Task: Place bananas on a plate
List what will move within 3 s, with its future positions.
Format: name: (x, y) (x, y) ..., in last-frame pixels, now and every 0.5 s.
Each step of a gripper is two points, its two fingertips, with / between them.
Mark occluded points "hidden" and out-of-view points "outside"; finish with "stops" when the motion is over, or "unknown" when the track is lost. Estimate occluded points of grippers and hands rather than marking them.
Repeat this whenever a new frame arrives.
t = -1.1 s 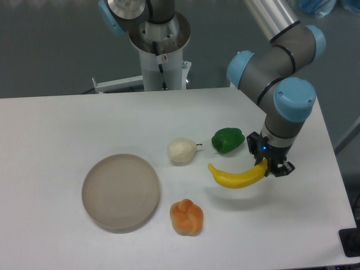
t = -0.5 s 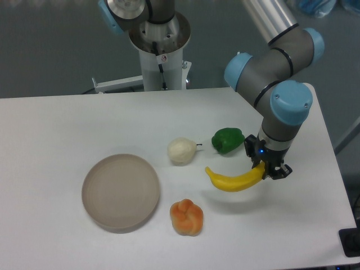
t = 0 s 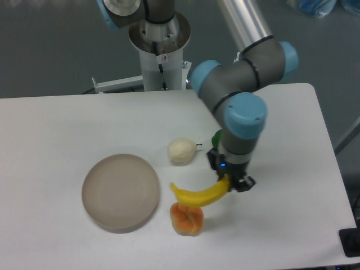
yellow banana: (202, 196) (121, 200) (113, 193) (115, 191) stops
gripper: (229, 185)/(226, 182) (141, 190)/(138, 187) (135, 183)/(130, 178) (141, 190)/(125, 173) (164, 197)/(141, 177) (248, 182)/(222, 162) (275, 170)/(251, 148)

